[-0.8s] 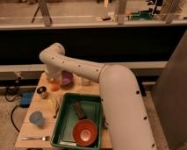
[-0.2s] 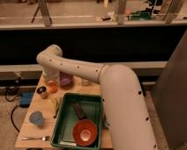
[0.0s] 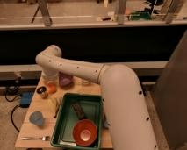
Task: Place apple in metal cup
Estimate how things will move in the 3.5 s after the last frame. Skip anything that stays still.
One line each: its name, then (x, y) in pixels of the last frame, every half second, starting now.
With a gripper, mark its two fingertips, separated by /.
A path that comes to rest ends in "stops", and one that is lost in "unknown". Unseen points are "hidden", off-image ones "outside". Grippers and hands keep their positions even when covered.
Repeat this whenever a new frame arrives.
orange-red apple: (51, 88) (50, 86) (49, 85) (46, 84) (43, 83) (41, 84) (39, 84) (41, 88)
robot's right gripper: (51, 85)/(50, 85) (50, 83)/(48, 83) (48, 82)/(47, 82) (46, 81)/(44, 81) (42, 80)/(41, 80) (43, 82)/(36, 80) (48, 83)/(30, 80) (48, 84)/(30, 81)

